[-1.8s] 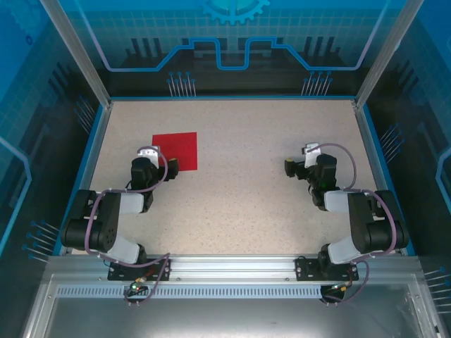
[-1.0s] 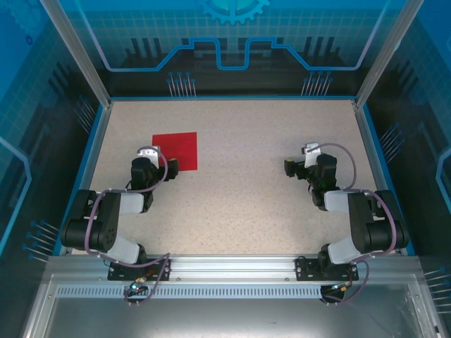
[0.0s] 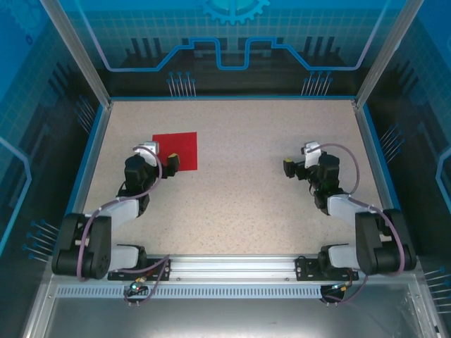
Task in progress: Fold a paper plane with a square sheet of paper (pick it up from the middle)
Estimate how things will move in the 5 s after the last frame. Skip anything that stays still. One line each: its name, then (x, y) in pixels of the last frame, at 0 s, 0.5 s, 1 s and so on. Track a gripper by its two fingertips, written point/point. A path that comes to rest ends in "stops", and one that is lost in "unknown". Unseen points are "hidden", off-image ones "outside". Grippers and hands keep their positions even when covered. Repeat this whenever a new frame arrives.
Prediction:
red square paper sheet: (174, 152) (174, 152) (174, 152) (181, 157) (214, 174) (223, 180) (227, 181) (235, 183) (243, 186) (246, 187) (250, 188)
robot's left gripper: (150, 153)/(173, 155) (148, 145)/(169, 136) (170, 150)/(187, 139) (179, 163)/(196, 152) (217, 183)/(236, 174) (207, 187)/(227, 180) (181, 195)/(202, 189) (182, 194)/(203, 190) (182, 195)/(203, 192) stops
robot's right gripper: (288, 159)/(311, 153) (292, 147)/(314, 152) (265, 164)/(283, 169) (263, 170)/(282, 176) (267, 180)/(285, 187) (249, 180)/(263, 183) (222, 177)/(235, 179) (239, 189)/(253, 190) (228, 196)/(242, 194) (236, 204)/(250, 201) (245, 201)/(261, 198)

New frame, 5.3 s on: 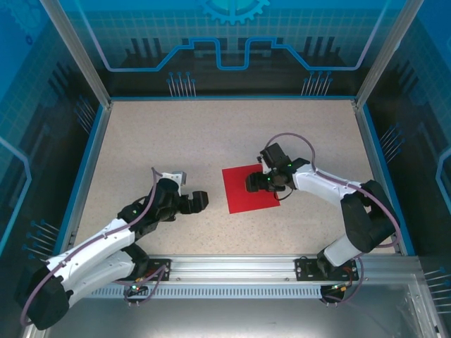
robot's left gripper: (183, 196)/(205, 196) (184, 196)/(205, 195) (184, 194)/(206, 193) (182, 186)/(204, 181) (183, 179)/(204, 174) (185, 183)/(206, 177) (189, 182)/(210, 177) stops
robot's right gripper: (250, 186)/(267, 186) (256, 193)/(272, 197) (254, 193)/(274, 197) (251, 174)/(275, 174) (237, 177)/(261, 176) (238, 185)/(262, 183) (238, 189)/(262, 188) (234, 188)/(258, 187) stops

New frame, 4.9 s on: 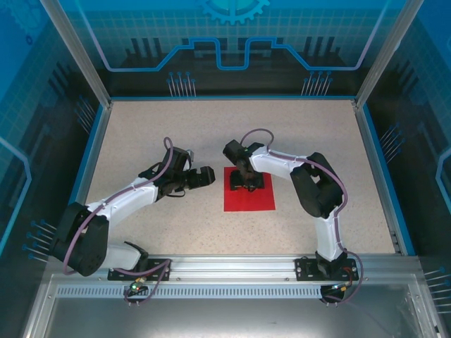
red square paper sheet: (249, 189) (248, 189) (248, 187) (247, 186) (238, 177) (239, 172) (254, 177) (260, 182) stops
robot's left gripper: (190, 182)/(211, 177) (191, 182)/(212, 177) (191, 182)/(212, 176) (191, 183)/(212, 177) (191, 182)/(212, 177) (200, 176)/(219, 171) (233, 176)/(247, 170) (235, 176)/(249, 169) (214, 176)/(232, 169) (210, 178)/(229, 171) (207, 177)/(226, 171)
robot's right gripper: (237, 189)/(255, 188) (236, 189)/(257, 188) (237, 189)/(255, 188) (239, 187)/(248, 186) (233, 173)/(240, 174) (254, 175)/(260, 179) (253, 177)/(261, 181) (254, 178)/(265, 182) (247, 182)/(265, 175) stops

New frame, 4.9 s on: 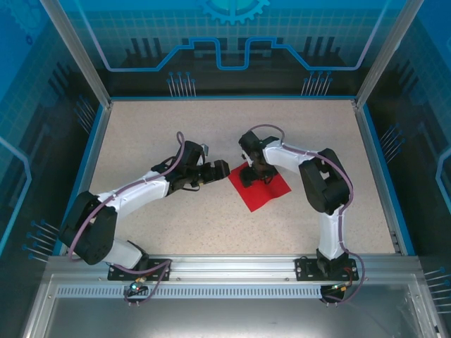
red square paper sheet: (259, 183) (256, 186) (242, 182) (236, 181) (243, 187) (247, 190) (242, 188) (235, 185) (231, 186) (237, 186) (240, 188)
robot's right gripper: (248, 185)/(265, 178) (251, 184)/(259, 182) (241, 175)/(247, 176) (236, 175)/(241, 180) (246, 184)/(258, 190) (251, 186)/(263, 192) (248, 186)/(254, 190) (231, 179)/(237, 181) (235, 182)/(242, 185) (240, 181)/(251, 185) (246, 184)/(259, 188)

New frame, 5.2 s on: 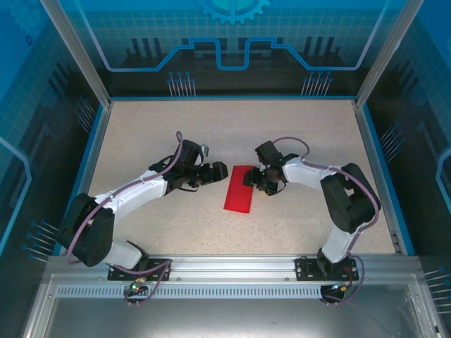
robot's left gripper: (209, 179)/(226, 173) (209, 178)/(225, 174) (210, 179)/(225, 174) (210, 179)/(225, 175) (211, 180)/(224, 176) (216, 182)/(223, 180) (224, 180)/(224, 180) (224, 181)/(225, 181) (230, 182)/(231, 182) (234, 185)/(235, 185) (234, 188)/(234, 188)

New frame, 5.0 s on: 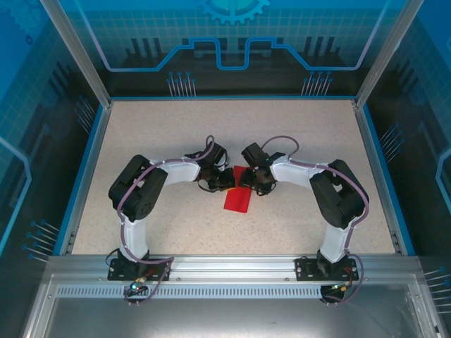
robot's right gripper: (245, 186)/(258, 190) (247, 180)/(258, 184) (243, 185)/(243, 185) (244, 186)/(245, 186) (247, 192)/(248, 193) (246, 191)/(247, 192) (246, 198)/(247, 198) (244, 195)/(245, 195) (246, 204)/(247, 205) (242, 206)/(243, 207) (244, 210)/(245, 210)

